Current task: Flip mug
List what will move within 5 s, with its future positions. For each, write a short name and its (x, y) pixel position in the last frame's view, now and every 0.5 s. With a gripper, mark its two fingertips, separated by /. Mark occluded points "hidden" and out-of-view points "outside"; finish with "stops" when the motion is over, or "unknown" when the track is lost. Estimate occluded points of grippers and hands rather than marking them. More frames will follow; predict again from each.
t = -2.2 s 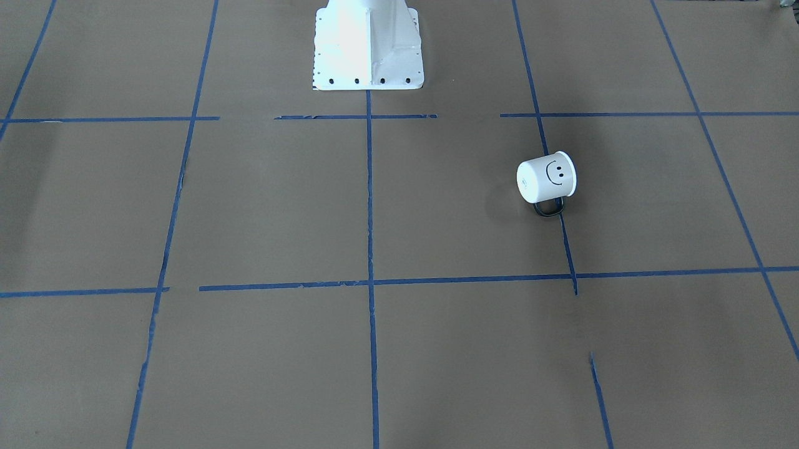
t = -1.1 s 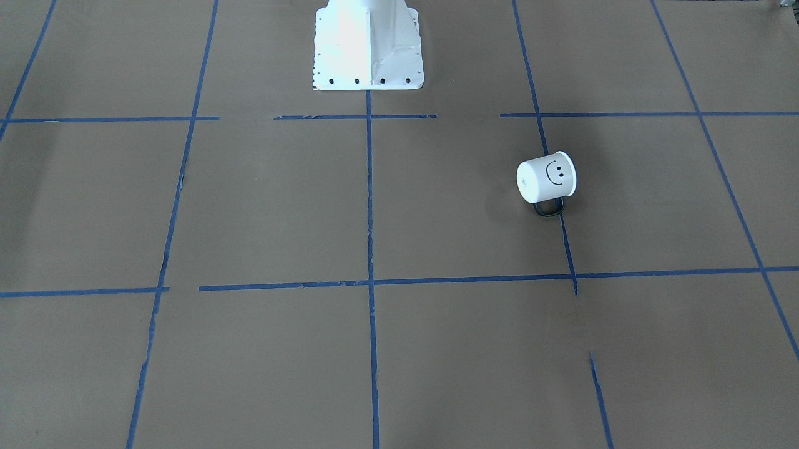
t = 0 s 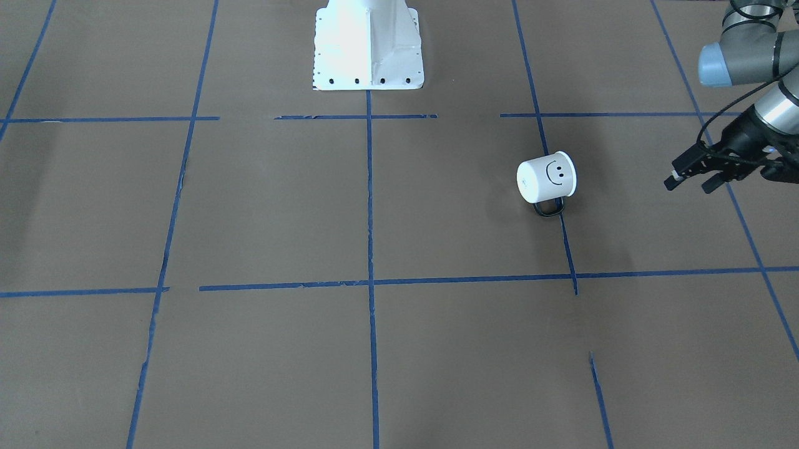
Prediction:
white smiley mug with black handle: (547, 180) (547, 180) (547, 180) (544, 180) (538, 180) (532, 180) (519, 181) (497, 187) (470, 196) (431, 201) (390, 205)
robot's left gripper: (676, 183)/(644, 180) (593, 166)/(575, 161) (581, 170)/(574, 161) (568, 174)/(566, 160) (557, 173)/(555, 160) (540, 164)/(540, 163) (528, 164)/(528, 163) (523, 166)/(522, 166) (478, 186)/(476, 186) (408, 197)/(405, 197) (371, 199)/(368, 200)

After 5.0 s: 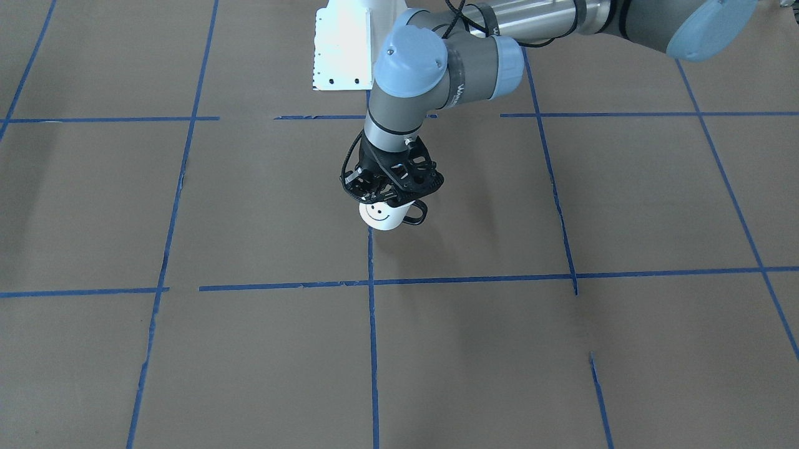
white smiley mug with black handle: (386, 206) (380, 206) (375, 207) stops
robot's left gripper: (370, 199)/(367, 201) (362, 210)/(360, 211) (360, 206)/(353, 208) (374, 182)/(338, 191) (482, 175)/(435, 173) (675, 192)/(623, 184) outside/(798, 165) outside outside outside outside

